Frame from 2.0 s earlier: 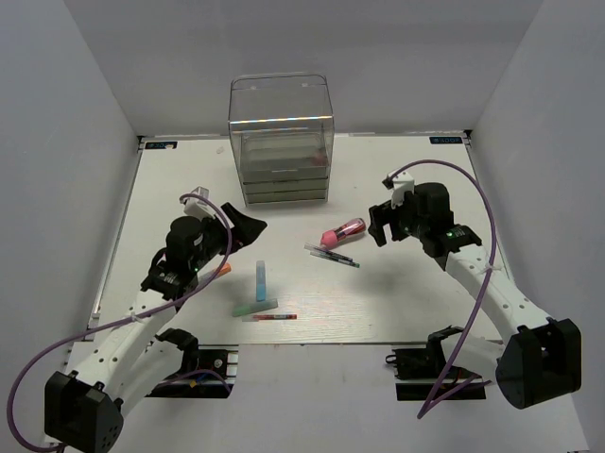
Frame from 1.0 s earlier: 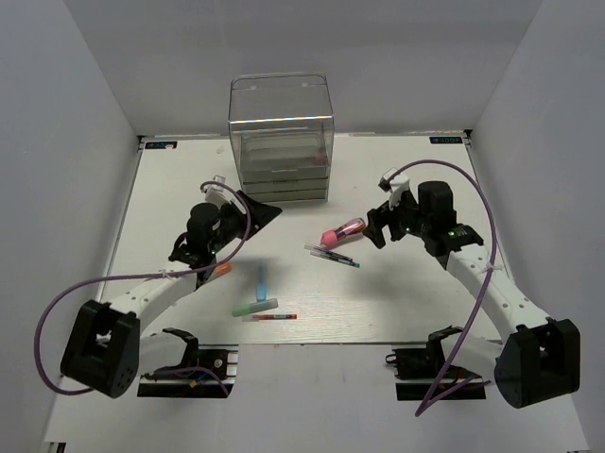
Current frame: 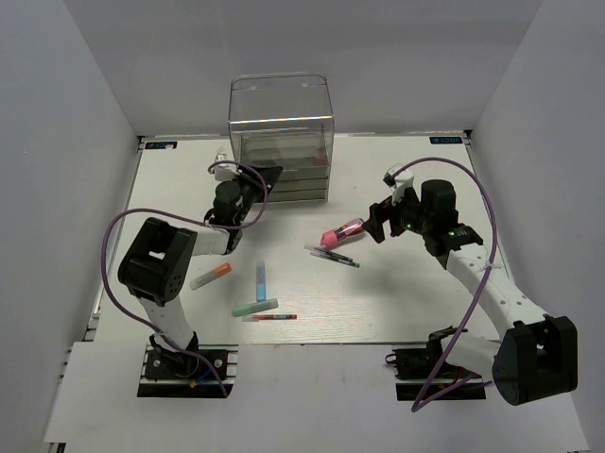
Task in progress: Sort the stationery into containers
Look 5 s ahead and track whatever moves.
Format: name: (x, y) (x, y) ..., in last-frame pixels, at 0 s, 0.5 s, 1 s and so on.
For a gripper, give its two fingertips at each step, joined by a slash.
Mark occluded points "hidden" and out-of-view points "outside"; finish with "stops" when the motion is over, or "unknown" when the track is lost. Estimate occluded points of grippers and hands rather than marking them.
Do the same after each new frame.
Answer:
pink-capped clear tube: (343, 233) (343, 233) (343, 233) (343, 233) (343, 233) (343, 233) (343, 233) (341, 233) (327, 214) (311, 192) (306, 186)
robot's right gripper: (363, 224)/(385, 208) (363, 224)/(385, 208) (360, 238)/(377, 216) (359, 253)/(361, 226) (348, 251)/(341, 227) (357, 244)/(349, 222) (358, 241)/(350, 220) (355, 238)/(349, 222) (342, 209)/(343, 191) (323, 198)/(326, 182) (319, 192)/(321, 177)

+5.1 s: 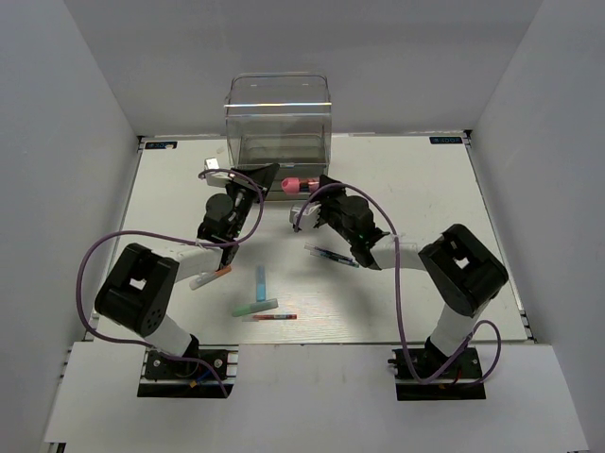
pink-capped clear tube: (305, 185) (300, 176) (293, 170) (289, 163) (289, 155) (291, 153) (295, 152) stops
robot's right gripper: (318, 190)/(321, 176) (312, 179)/(315, 167) (306, 170)/(307, 159) (303, 165)/(302, 155) (305, 157)/(303, 147) (307, 154)/(301, 146) (311, 155)/(304, 146) (315, 153)/(307, 142) (319, 156)/(305, 140) (310, 186)/(305, 178) (317, 209)/(317, 205)

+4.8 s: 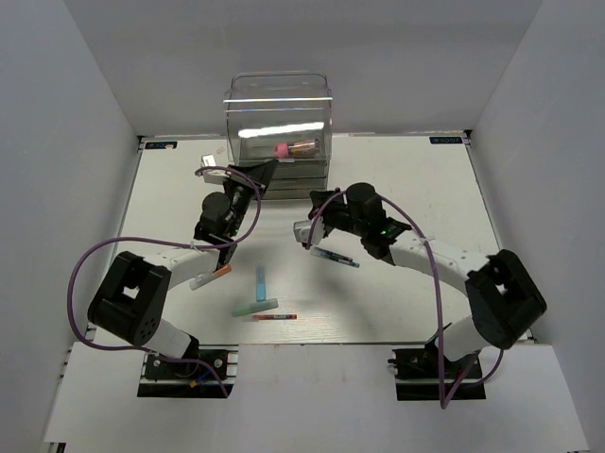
pink-capped clear tube: (297, 149) (297, 161) stops
robot's left gripper: (274, 161)/(275, 160) (275, 185)/(278, 177) (281, 200)/(283, 197) (283, 191)/(285, 185) (283, 183)/(286, 177) (284, 180)/(284, 178) (282, 194)/(283, 193) (283, 205)/(286, 199) (278, 216)/(285, 205) (254, 245)/(267, 229) (242, 258)/(257, 241)
robot's right gripper: (311, 194)/(311, 194) (330, 240)/(338, 212) (344, 228)/(344, 227) (347, 236)/(349, 234) (349, 239)/(351, 237) (349, 239)/(351, 236) (343, 257)/(354, 238) (338, 259)/(346, 241) (332, 252)/(335, 243) (331, 257)/(334, 248) (327, 256)/(331, 244)

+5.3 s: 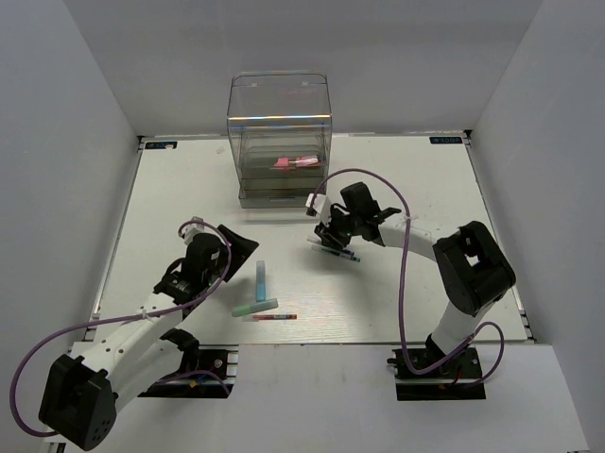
dark purple pen: (331, 246) (331, 246) (330, 246) (329, 245) (327, 238) (316, 210) (299, 189) (294, 185) stops
dark green pen: (336, 254) (336, 254) (333, 252) (330, 251) (330, 252) (330, 252) (330, 252) (330, 252) (330, 252) (328, 256) (322, 269)
robot's left gripper: (242, 260)/(256, 244) (244, 263)/(256, 249) (246, 264)/(259, 251) (249, 264)/(262, 251) (250, 263)/(262, 251) (257, 261)/(268, 250) (277, 255)/(287, 243) (295, 258)/(305, 245) (317, 255)/(329, 239) (322, 260)/(327, 252) (319, 269)/(321, 266)
robot's right gripper: (322, 244)/(326, 233) (324, 245)/(328, 236) (322, 243)/(323, 240) (320, 247)/(320, 246) (319, 240)/(320, 239) (309, 201)/(309, 200) (289, 182)/(289, 180) (292, 188)/(292, 181) (325, 192)/(328, 187) (343, 195)/(346, 190) (347, 195)/(351, 189)

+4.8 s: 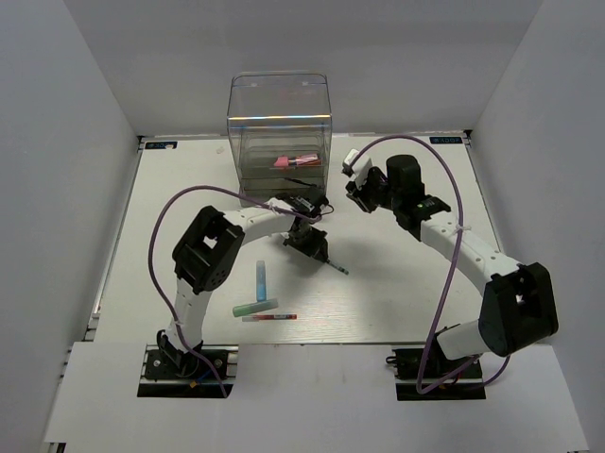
dark green pen: (327, 260) (317, 279) (314, 281) (311, 233) (296, 195) (280, 190) stops
robot's left gripper: (323, 261)/(324, 259) (311, 282)/(318, 272) (312, 281)/(314, 280) (308, 229)/(309, 227) (290, 191)/(290, 189) (278, 187)/(279, 185) (279, 190)/(282, 174) (261, 212)/(261, 212) (225, 238)/(240, 219) (203, 248)/(223, 227) (198, 256)/(219, 235)
robot's right gripper: (347, 194)/(351, 189) (347, 198)/(351, 193) (347, 198)/(351, 192) (349, 209)/(353, 203) (354, 218)/(358, 212) (356, 225)/(362, 216) (349, 243)/(353, 231) (332, 295)/(328, 284) (308, 327)/(302, 314) (288, 321)/(285, 309) (289, 319)/(289, 319)

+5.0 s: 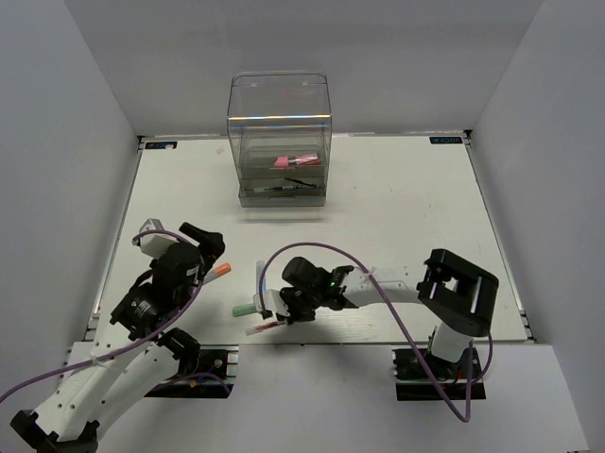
red pen: (272, 325) (301, 276) (284, 190) (286, 196) (286, 199) hidden hidden (286, 185) stops
robot's left gripper: (198, 256)/(218, 234) (216, 273)/(231, 249) (223, 280)/(235, 252) (222, 282)/(233, 255) (224, 282)/(235, 255) (224, 282)/(235, 254) (227, 279)/(238, 251) (252, 244)/(255, 238) (275, 217)/(280, 203) (279, 200)/(281, 191) (281, 193)/(282, 189)
robot's right gripper: (286, 319)/(286, 319) (315, 279)/(315, 279) (299, 192)/(299, 192) (292, 182)/(292, 174) (288, 197)/(288, 197) (289, 206)/(289, 206) (290, 182)/(290, 182) (301, 211)/(302, 201) (320, 241)/(322, 232) (326, 242)/(328, 233) (328, 244)/(331, 236)

